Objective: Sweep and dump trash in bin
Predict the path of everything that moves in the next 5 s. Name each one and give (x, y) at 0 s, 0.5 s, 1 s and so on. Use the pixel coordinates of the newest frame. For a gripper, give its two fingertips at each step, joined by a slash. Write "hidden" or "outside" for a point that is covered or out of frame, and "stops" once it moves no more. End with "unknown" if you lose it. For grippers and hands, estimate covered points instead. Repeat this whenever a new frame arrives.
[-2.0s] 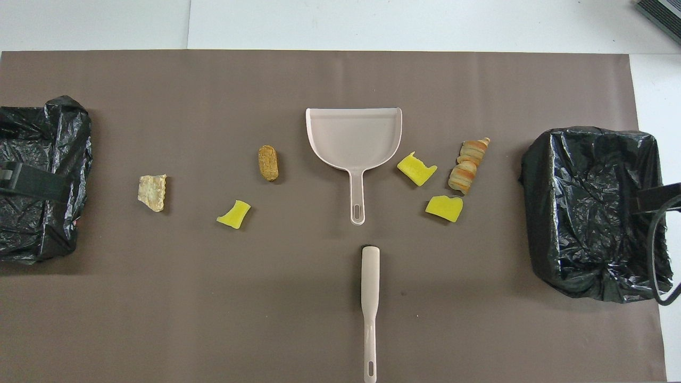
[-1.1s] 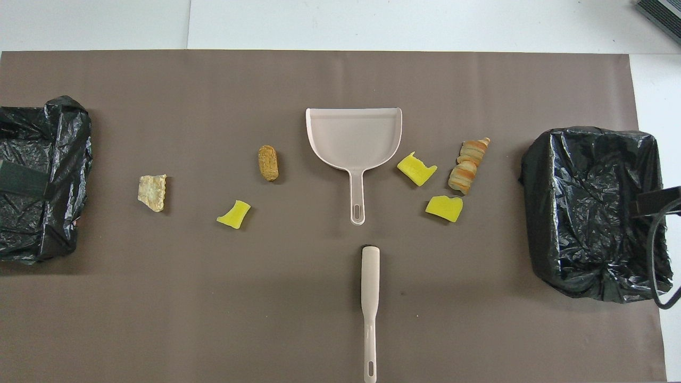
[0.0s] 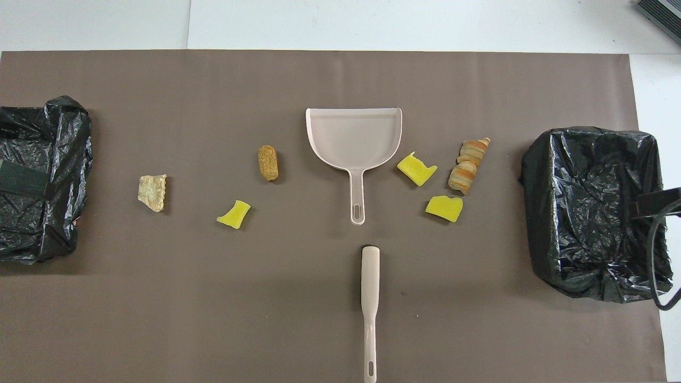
beige hand brush: (370, 311) (370, 311) (370, 311) (370, 311) (370, 311) (370, 311) (366, 310) (342, 307) (277, 290) (182, 254) (128, 223)
robot's left gripper: (45, 191)/outside (51, 192)/outside (93, 205)/(23, 192) (220, 254)/(161, 241) (333, 293)/(284, 285) (391, 332)/(349, 326) (386, 337)/(357, 332) (361, 338)/(350, 336) (289, 326)/(276, 328) (196, 277)/(182, 283) (135, 242)/(122, 247)
robot's right gripper: outside/(634, 210) outside/(634, 211) outside/(634, 211) outside/(634, 211) (670, 210)/(611, 213) (595, 190)/(541, 191) (472, 171)/(426, 165) (407, 178)/(365, 174) (378, 184)/(338, 182) (377, 192)/(338, 191) (373, 205)/(333, 205)

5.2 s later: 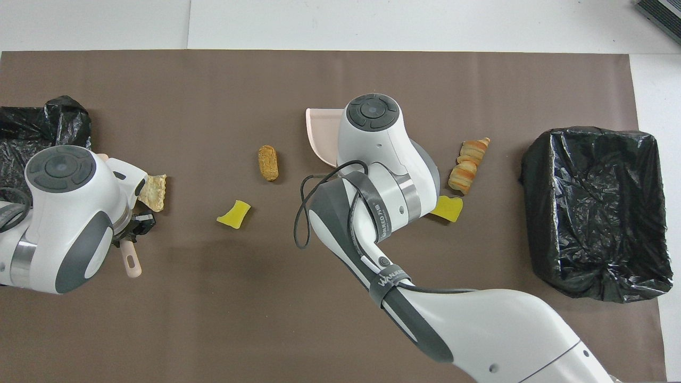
pale pink dustpan: (354, 147) (354, 147) (354, 147) (354, 146) (354, 148) (354, 178) (347, 201) (337, 210) stops
beige hand brush: (117, 214) (144, 217) (178, 219) (193, 226) (181, 240) (188, 240) (201, 235) (219, 235) (270, 251) (272, 240) (244, 205)
pale ridged bread piece: (152, 191) (165, 193) (204, 197) (226, 200) (226, 200) (226, 200) (226, 200) (244, 200) (302, 215) (310, 216) (300, 210)
small yellow sponge piece: (234, 215) (234, 215) (235, 215) (239, 216) (239, 216) (239, 216) (239, 216) (256, 218) (321, 226) (344, 228) (344, 225)
robot's left gripper: (131, 238)/(118, 242) (148, 239)/(135, 241) (190, 242)/(178, 242) (191, 249)/(179, 247) (185, 262)/(172, 264) (205, 263)/(193, 269) (213, 259)/(201, 262) (219, 257)/(208, 257) (271, 277)/(260, 275) (285, 279)/(273, 277) (229, 221)/(218, 218)
robot's right gripper: (374, 206)/(335, 206) (372, 206)/(340, 205) (366, 207)/(344, 206) (365, 202)/(352, 204) (398, 199)/(386, 205) (421, 210)/(414, 222) (415, 221)/(411, 233) (405, 227)/(401, 240) stops

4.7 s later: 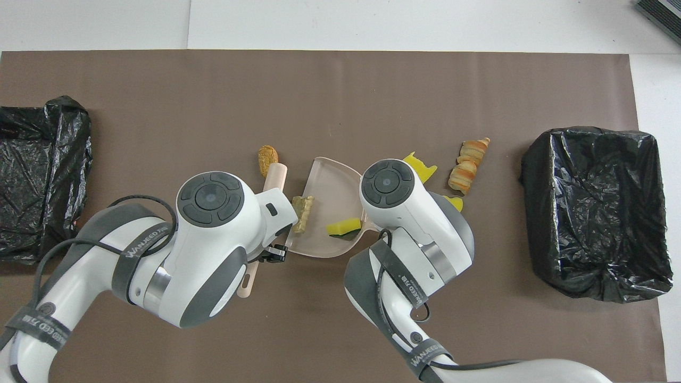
pale pink dustpan: (334, 212) (336, 209) (337, 207) (337, 207) (337, 207) (337, 207) (365, 176) (457, 155) (581, 170) (655, 193) (669, 208)
beige hand brush: (261, 229) (229, 185) (234, 183) (280, 224) (281, 228) (253, 221) (243, 249) (300, 297) (335, 332) (344, 338) (345, 336)
pale ridged bread piece: (301, 213) (299, 207) (298, 204) (308, 230) (322, 234) (322, 234) (343, 204) (432, 185) (555, 204) (642, 231) (669, 247)
brown nugget: (268, 163) (268, 163) (277, 172) (319, 201) (335, 205) (334, 205) (360, 174) (451, 153) (574, 170) (657, 197) (672, 213)
small yellow sponge piece: (344, 227) (344, 224) (345, 223) (345, 223) (351, 215) (351, 215) (377, 187) (468, 168) (592, 184) hidden hidden
robot's left gripper: (261, 255)/(249, 252) (212, 197)/(201, 193) (220, 204)/(210, 199) (271, 248)/(262, 242) (285, 252)/(275, 247) (254, 247)/(242, 244) (244, 276)/(231, 277) (309, 322)/(297, 324) (347, 362)/(335, 363) (352, 365)/(341, 366) (361, 305)/(316, 305)
robot's right gripper: (406, 227)/(402, 240) (407, 229)/(401, 242) (407, 230)/(401, 242) (407, 231)/(402, 243) (407, 231)/(402, 243) (407, 231)/(402, 243) (430, 212)/(423, 224) (525, 196)/(516, 209) (668, 214)/(661, 228) outside outside

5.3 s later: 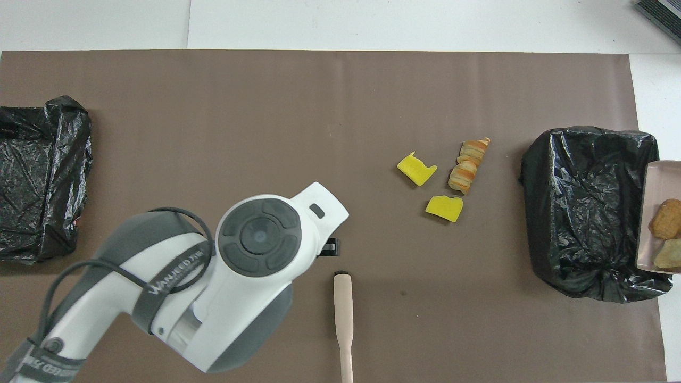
pale pink dustpan: (668, 217) (668, 218) (667, 218) (668, 221) (668, 219) (667, 202) (660, 171) (587, 131) (452, 133) (371, 141) (344, 141)
pale ridged bread piece: (674, 254) (673, 253) (669, 248) (669, 251) (655, 249) (618, 221) (627, 212) stops
brown nugget: (667, 219) (663, 218) (625, 215) (575, 214) (574, 214) (574, 214) (574, 214) (574, 214) hidden (574, 214) (574, 214)
small yellow sponge piece: hidden hidden (646, 215) (596, 203) (595, 202) (592, 199) (592, 199) (592, 199) hidden (592, 199) (592, 199)
robot's left gripper: (322, 249)/(273, 249) (210, 208)/(151, 202) (129, 207)/(62, 200) (103, 204)/(36, 199) (104, 202)/(37, 197) (104, 199)/(37, 195) (98, 197)/(31, 194) (70, 195)/(3, 192) (65, 196)/outside (57, 195)/outside (58, 196)/outside
robot's right gripper: outside outside outside outside outside outside outside (662, 199)/(644, 209) (480, 210)/(463, 213) (377, 215)/(362, 215) (342, 209)/(329, 208)

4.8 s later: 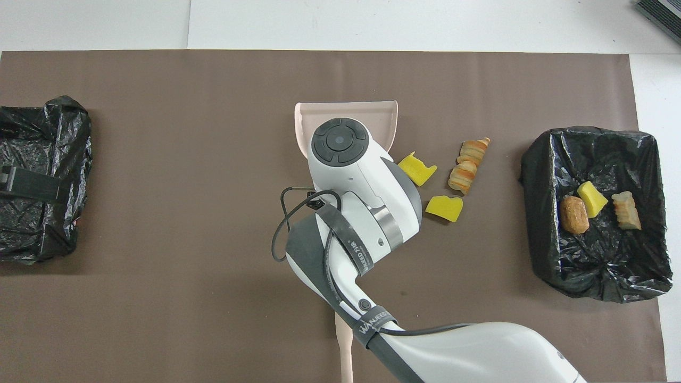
pale pink dustpan: (347, 143) (339, 138) (336, 142) (336, 145) (336, 145) (336, 145) (336, 145) (336, 145) (338, 144) (331, 146) (324, 159)
beige hand brush: (345, 335) (345, 335) (345, 335) (345, 335) (345, 335) (345, 335) (345, 335) (345, 335) (345, 335) (357, 335) (403, 310)
robot's left gripper: (58, 196)/outside (61, 196)/outside (65, 188)/outside (79, 176)/(14, 170) (199, 152)/(147, 143) (296, 162)/(251, 154) (346, 183)/(307, 177) (350, 184)/(315, 180) (338, 183)/(325, 181) (308, 185)/(296, 178) (283, 186)/(276, 174)
robot's right gripper: (350, 211)/(336, 211) (338, 206)/(325, 205) (340, 209)/(325, 209) (357, 214)/(317, 213) (376, 268)/(329, 269) (376, 348)/(331, 352) (375, 372)/(333, 375) (367, 381)/(327, 382) (358, 381)/(337, 382) (355, 382)/(344, 382) (411, 366)/(398, 365)

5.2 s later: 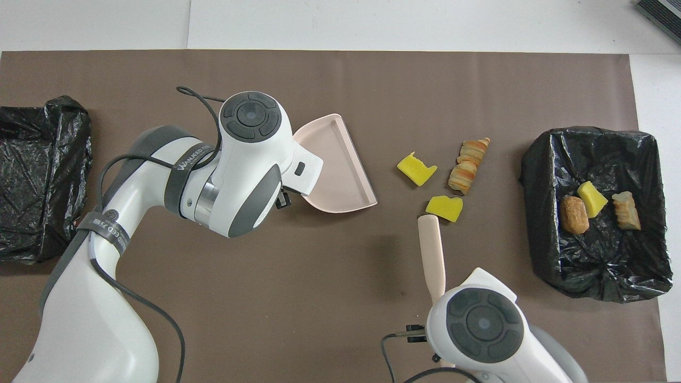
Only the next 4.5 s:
pale pink dustpan: (322, 169) (327, 187) (336, 201) (339, 202) (339, 209) (339, 211) (338, 217) (336, 225) (335, 227) (332, 221)
beige hand brush: (437, 287) (474, 226) (502, 172) (468, 194) (406, 224) (403, 229) (424, 247) (448, 271) (414, 282) (381, 282)
notched yellow sponge piece: (416, 169) (416, 169) (416, 169) (416, 169) (358, 183) (341, 185) (342, 189) stops
wide yellow sponge piece: (445, 207) (445, 207) (445, 207) (438, 219) hidden (428, 238) (427, 238) (426, 238) (388, 241) (353, 240)
orange striped pastry piece: (473, 151) (473, 151) (471, 152) (444, 169) (382, 198) (360, 209) (357, 216) (356, 224) (349, 225) (334, 218)
orange striped pastry piece: (462, 178) (462, 178) (462, 178) (447, 194) (406, 224) (393, 235) (392, 240) (393, 244) (367, 237) hidden
robot's left gripper: (278, 190)/(273, 177) (286, 209)/(283, 196) (292, 218)/(289, 205) (295, 222)/(291, 209) (295, 231)/(291, 218) (294, 233)/(290, 220) (288, 229)/(286, 216) (290, 239)/(288, 225) stops
robot's right gripper: (447, 334)/(434, 335) (527, 233)/(515, 237) (524, 198)/(513, 202) (487, 223)/(477, 227) (417, 261)/(407, 263) (404, 272)/(394, 274) (496, 280)/(484, 283) (491, 315)/(479, 316) (421, 322)/(411, 322) (380, 325)/(370, 326)

